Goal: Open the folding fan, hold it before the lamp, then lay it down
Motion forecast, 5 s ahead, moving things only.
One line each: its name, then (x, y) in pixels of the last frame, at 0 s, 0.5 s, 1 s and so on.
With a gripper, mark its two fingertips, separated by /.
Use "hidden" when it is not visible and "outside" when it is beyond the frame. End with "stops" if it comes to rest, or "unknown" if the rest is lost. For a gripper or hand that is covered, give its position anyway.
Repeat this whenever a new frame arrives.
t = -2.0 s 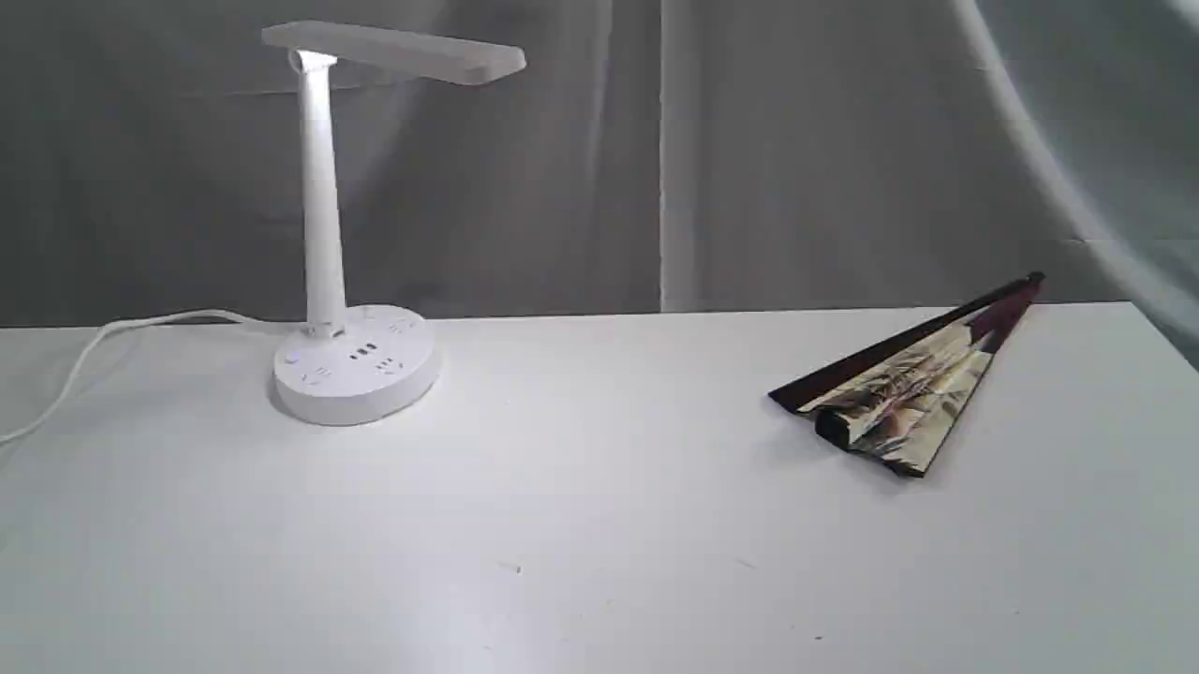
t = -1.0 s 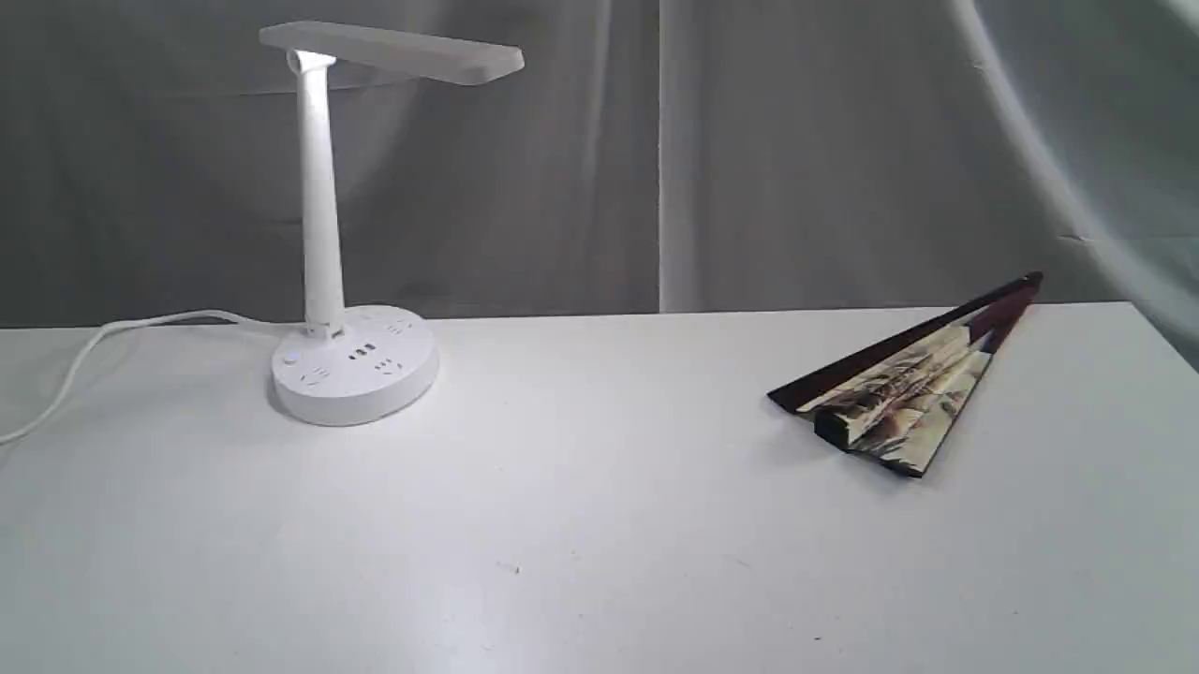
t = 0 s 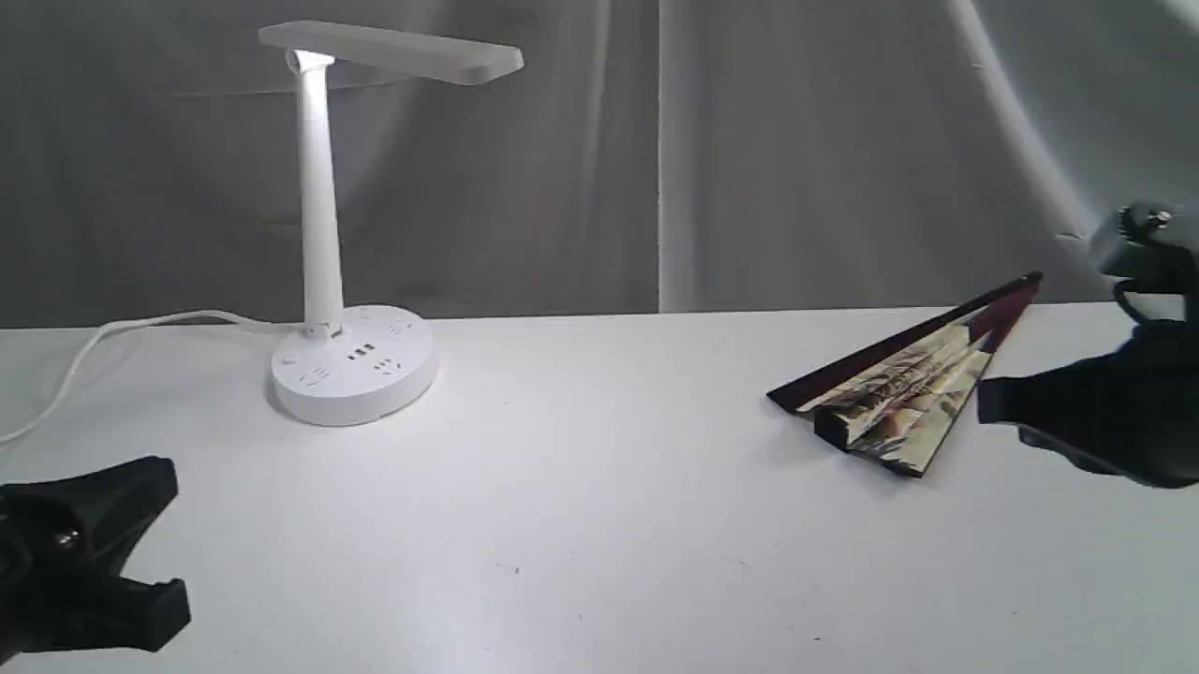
painted folding fan: (911, 380) (911, 380) (911, 380) (909, 384) (898, 391) (863, 398) (834, 414) (796, 463) (712, 514) (692, 526) (691, 524)
robot's left gripper: (184, 478)/(184, 478) (285, 515)/(286, 515) (305, 529)/(305, 529) stops
robot's right gripper: (1008, 427)/(1008, 427) (829, 316)/(865, 311) (804, 318)/(857, 296) (859, 389)/(912, 365) (861, 407)/(906, 401) (856, 409)/(876, 406) (842, 461)/(851, 448) (848, 496)/(840, 464) (768, 535)/(756, 498) (766, 481)/(786, 448) (701, 470)/(743, 472)

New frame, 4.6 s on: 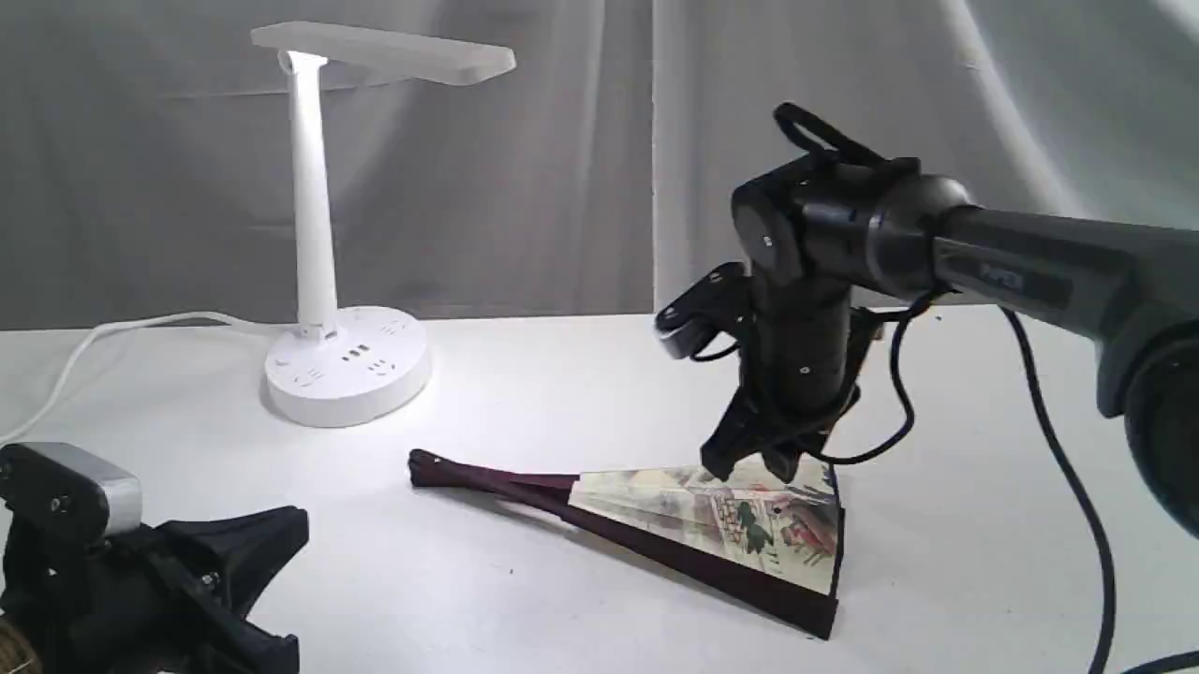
painted folding fan: (691, 526) (691, 524) (693, 524) (692, 535) (647, 562) (604, 591) (596, 597) (599, 590) stops
robot's right gripper: (780, 472)/(811, 448) (686, 462)/(727, 466) (702, 495)/(737, 493) (733, 509)/(734, 507) (668, 559)/(666, 552) (625, 564)/(623, 555) (525, 556)/(528, 547) (557, 656)/(558, 648) (563, 653)/(565, 645) (602, 665)/(602, 665) (538, 564)/(538, 564)

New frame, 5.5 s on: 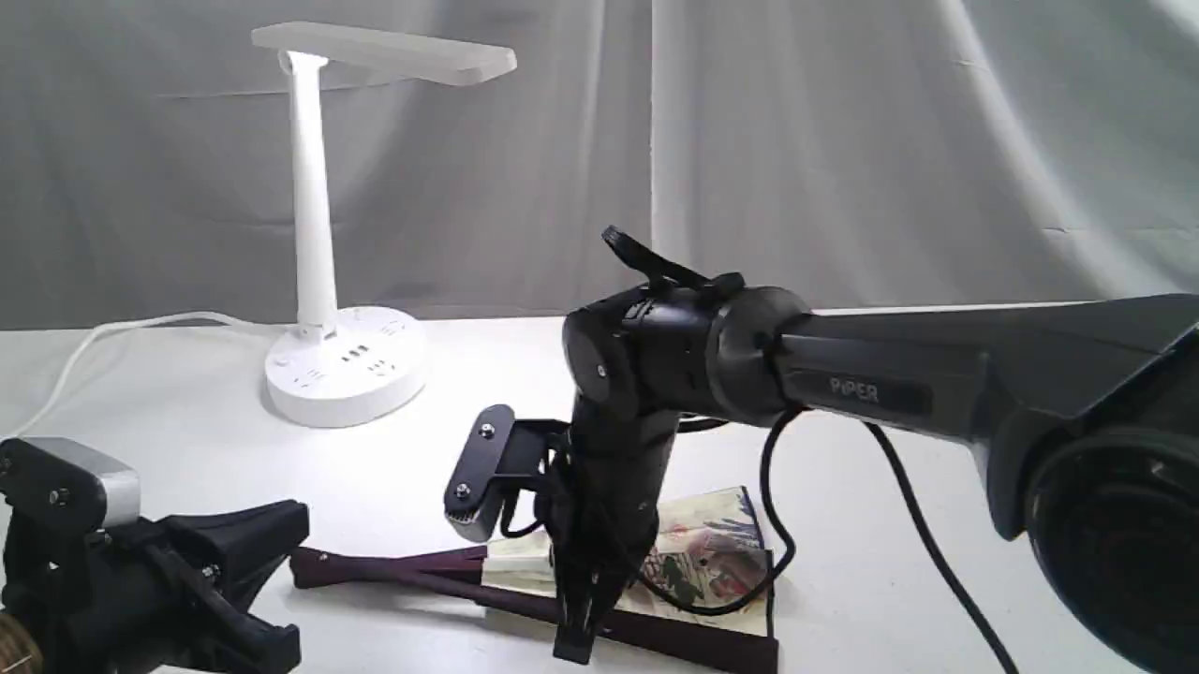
painted folding fan: (601, 584) (622, 597) (693, 644) (693, 643) (693, 643) (692, 636) (688, 603) (684, 571) (669, 567) (658, 565) (659, 565)
robot's left gripper: (307, 517)/(308, 517) (307, 517)/(308, 517) (307, 517)/(308, 517) (314, 520)/(314, 520) (420, 545)/(420, 545) (449, 645)/(449, 645) (493, 672)/(494, 672) outside outside outside (624, 624)/(624, 625)
robot's right gripper: (594, 599)/(594, 599) (632, 633)/(632, 633) (736, 672)/(736, 672) outside outside outside (819, 595)/(819, 595) (829, 555)/(829, 555) (793, 501)/(793, 501) (760, 467)/(760, 467) (864, 353)/(864, 353)

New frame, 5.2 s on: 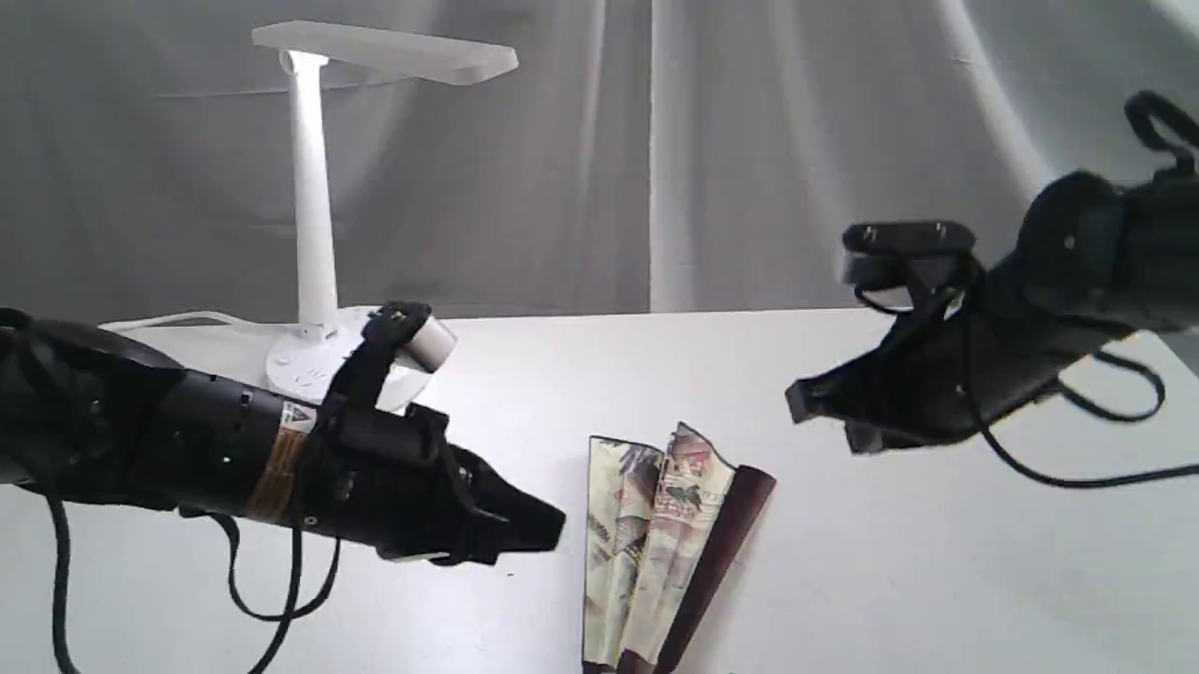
robot's left gripper: (556, 529)/(557, 529) (460, 510)/(461, 511) (459, 512)/(459, 512) (463, 517)/(463, 517) (463, 517)/(463, 517) (460, 515)/(461, 516) (443, 529)/(444, 529) (486, 590)/(486, 590) (552, 629)/(553, 629) (611, 589)/(612, 589) (590, 610)/(590, 610)
robot's right gripper: (853, 447)/(853, 447) (733, 559)/(733, 559) (1122, 456)/(1122, 456) (1120, 370)/(1120, 370) (938, 261)/(938, 261) (984, 331)/(984, 331) (818, 521)/(818, 521) (735, 585)/(781, 598) (697, 565)/(746, 589) (678, 550)/(726, 572) (669, 537)/(716, 545)

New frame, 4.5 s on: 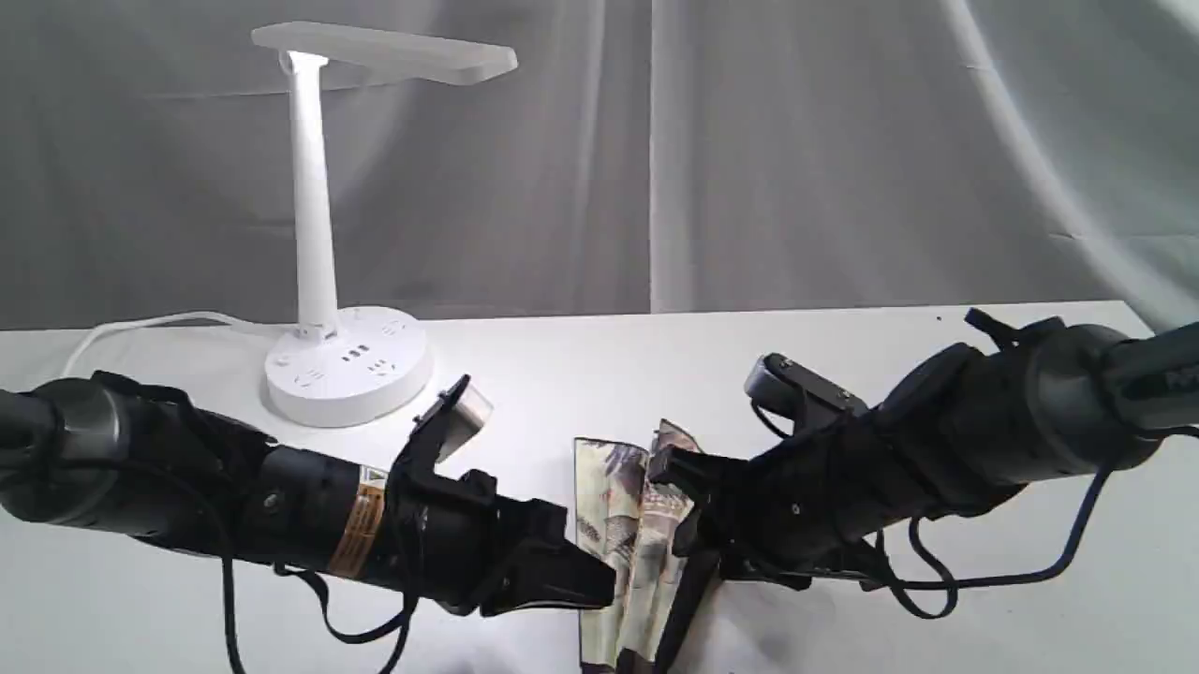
painted folding fan: (646, 565) (637, 564) (628, 564) stops
robot's left gripper: (611, 589)/(612, 589) (590, 610)/(590, 610) (627, 558)/(627, 558) (663, 572)/(664, 572) (642, 582)/(642, 582) (631, 587)/(631, 587) (597, 597)/(597, 597) (625, 501)/(625, 501) (629, 525)/(629, 525) (617, 467)/(617, 467) (442, 377)/(442, 377)
robot's right gripper: (678, 550)/(726, 572) (669, 537)/(716, 545) (671, 541)/(713, 542) (672, 542)/(713, 542) (669, 536)/(710, 535) (653, 524)/(741, 518) (653, 509)/(732, 527) (659, 493)/(735, 512) (676, 481)/(745, 493) (700, 457)/(771, 464) (705, 457)/(775, 459)

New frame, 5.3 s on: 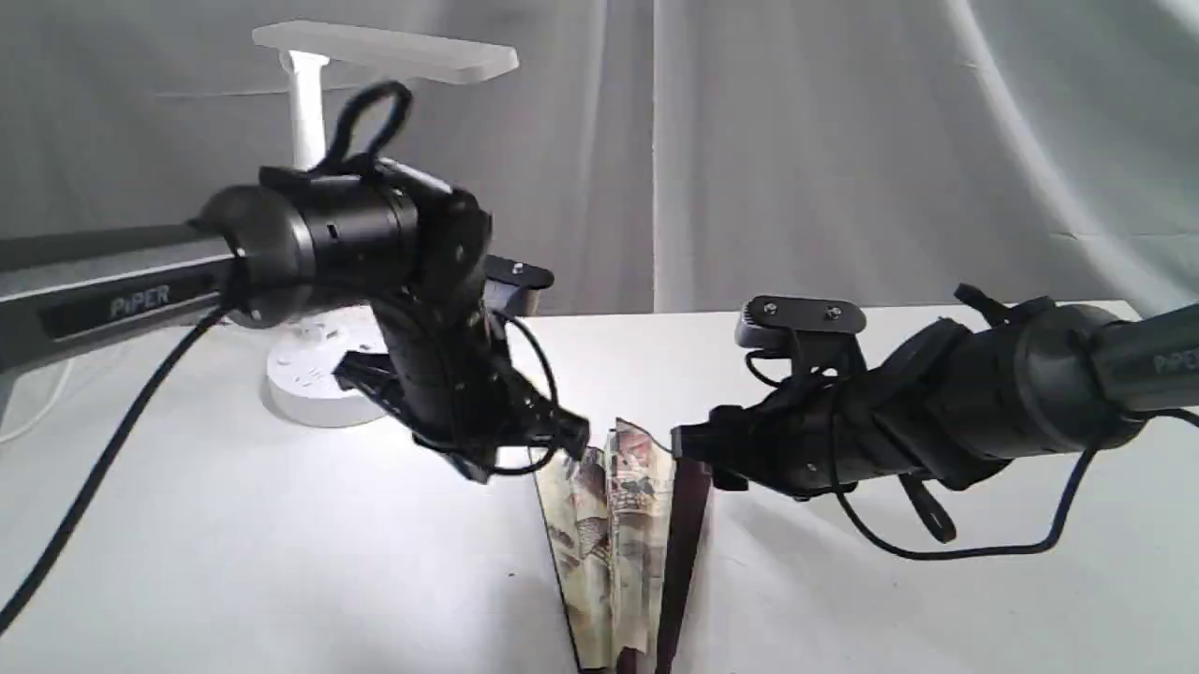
painted folding fan: (622, 564) (622, 564) (622, 564) (622, 564) (625, 563) (627, 562) (607, 573) (609, 568) (611, 564) (609, 560) (590, 537)
robot's left gripper: (477, 474)/(477, 474) (581, 469)/(581, 469) (641, 451)/(641, 451) (627, 497)/(627, 497) (616, 516)/(616, 516) (613, 522)/(613, 522) (589, 494)/(589, 494) (544, 540)/(545, 540) (543, 546)/(543, 546) (546, 544)/(546, 544) (553, 539)/(553, 539)
robot's right gripper: (703, 459)/(774, 461) (748, 461)/(817, 469) (760, 460)/(830, 472) (760, 461)/(829, 473) (738, 479)/(806, 495) (716, 483)/(782, 509) (704, 507)/(766, 536) (640, 523)/(694, 561) (622, 515)/(671, 560) (616, 486)/(659, 533) (587, 468)/(601, 491)

